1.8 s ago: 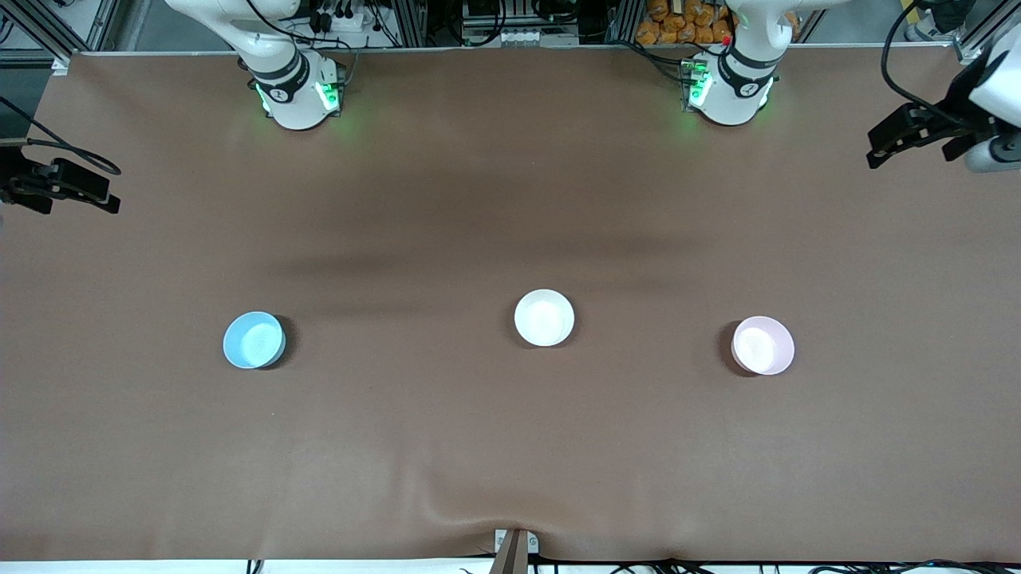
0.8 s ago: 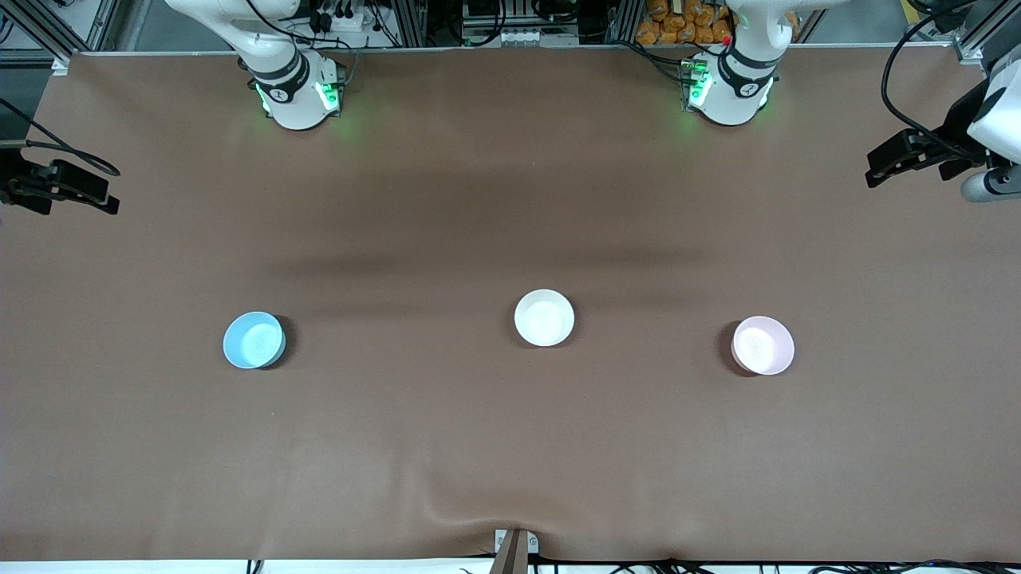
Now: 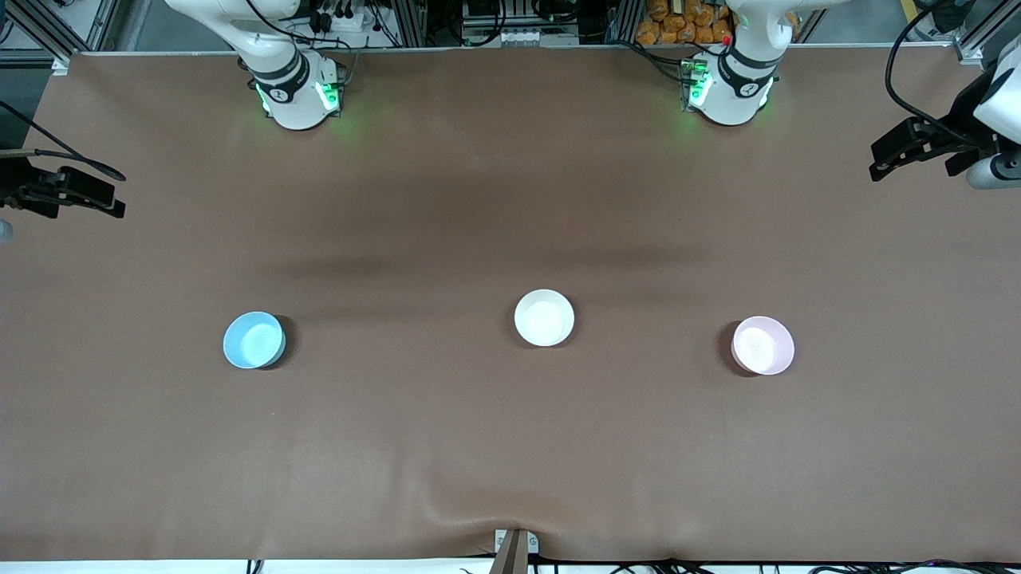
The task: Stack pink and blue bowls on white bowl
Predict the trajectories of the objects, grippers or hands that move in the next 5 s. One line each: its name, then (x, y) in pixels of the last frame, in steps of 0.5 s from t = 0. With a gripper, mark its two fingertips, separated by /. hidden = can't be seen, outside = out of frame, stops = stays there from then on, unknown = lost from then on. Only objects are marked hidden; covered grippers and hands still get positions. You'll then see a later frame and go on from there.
pink bowl: (763, 344) (763, 344) (763, 344) (763, 344) (763, 344) (763, 344) (713, 330) (643, 309) (573, 289) (559, 294) (556, 302)
robot's left gripper: (875, 176)/(944, 170) (871, 197)/(936, 190) (838, 270)/(892, 265) (811, 304)/(859, 302) (797, 326)/(836, 326) (783, 339)/(811, 339) (783, 347)/(784, 347) (711, 331)/(712, 332) (596, 293)/(597, 293) (586, 297)/(587, 297) (583, 308)/(585, 308)
robot's right gripper: (60, 212)/(121, 212) (62, 212)/(123, 212) (65, 213)/(125, 212) (75, 220)/(134, 219) (94, 234)/(149, 234) (112, 266)/(162, 269) (143, 291)/(189, 295) (186, 307)/(227, 311) (202, 317)/(241, 321) (212, 324)/(247, 330) (232, 328)/(238, 330)

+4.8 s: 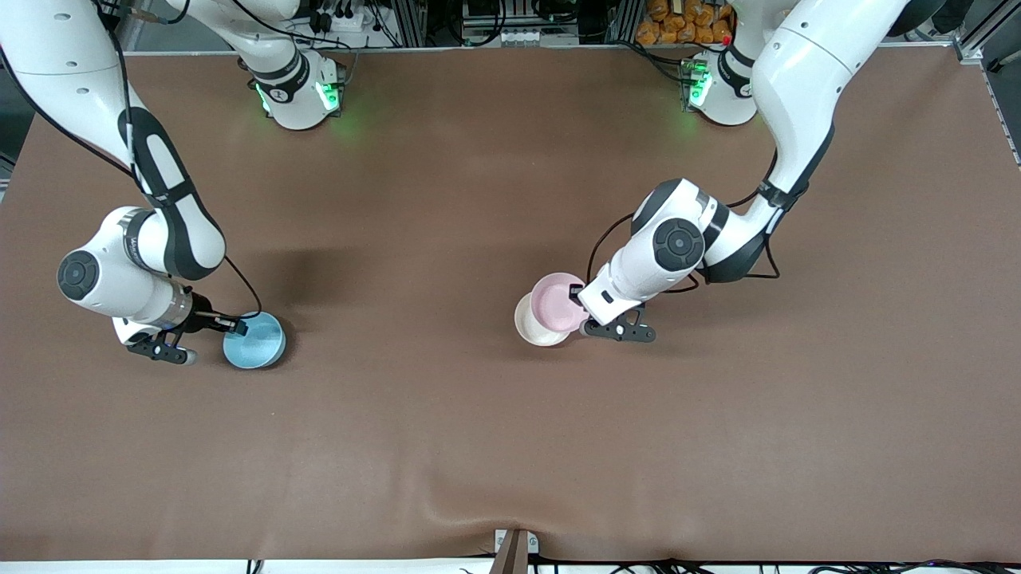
pink bowl: (560, 301) (551, 303) (547, 306) (540, 309) (539, 309) (539, 309) (539, 309) (539, 309) (539, 309) hidden hidden
blue bowl: (254, 340) (257, 337) (273, 335) (318, 336) (375, 329) (438, 308) (488, 301) (522, 300) (535, 300) stops
robot's left gripper: (585, 307)/(587, 307) (576, 308)/(578, 308) (576, 312)/(578, 312) (562, 312)/(565, 313) (546, 314)/(584, 318) (710, 288)/(768, 278) (804, 220)/(867, 206) (852, 200)/(916, 187) (870, 176)/(935, 163) (872, 167)/(939, 156) (877, 178)/(943, 165)
robot's right gripper: (224, 326)/(243, 330) (235, 330)/(236, 330) (248, 329)/(249, 330) (292, 329)/(293, 329) (358, 318)/(359, 319) (418, 295)/(419, 295) (469, 282)/(469, 283) (502, 286)/(503, 286) (521, 280)/(522, 281) (519, 283)/(519, 284) (514, 281)/(528, 296)

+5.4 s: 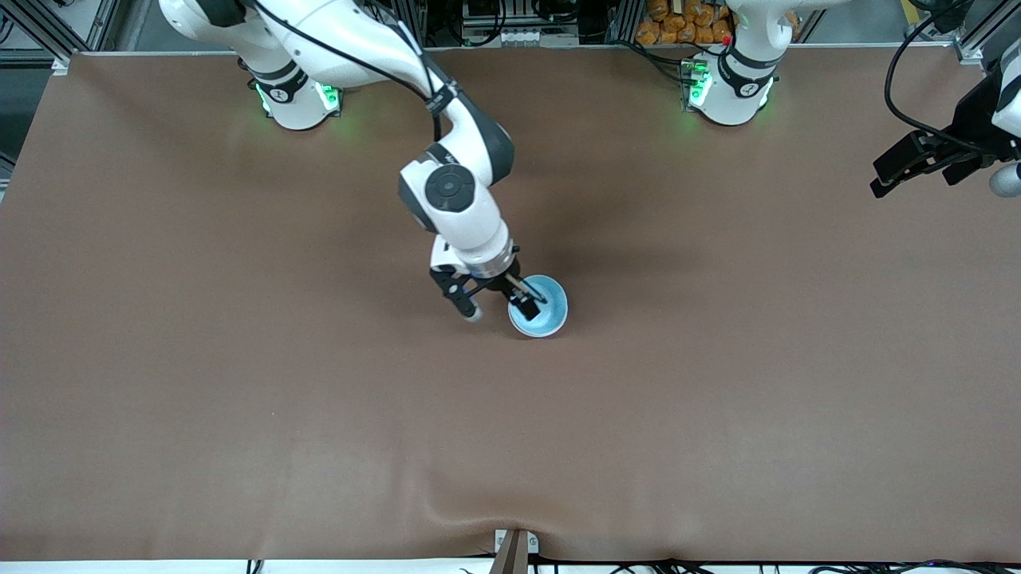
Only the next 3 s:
robot's left gripper: (877, 192)/(943, 179) (902, 190)/(970, 177) (905, 186)/(974, 174) (899, 185)/(968, 175) (899, 185)/(967, 175) (898, 185)/(967, 174) (905, 184)/(975, 173)
robot's right gripper: (500, 287)/(527, 317) (408, 283)/(442, 314) (285, 285)/(326, 311) (148, 277)/(196, 288) (64, 232)/(122, 231) (59, 214)/(122, 211) (63, 210)/(126, 206)

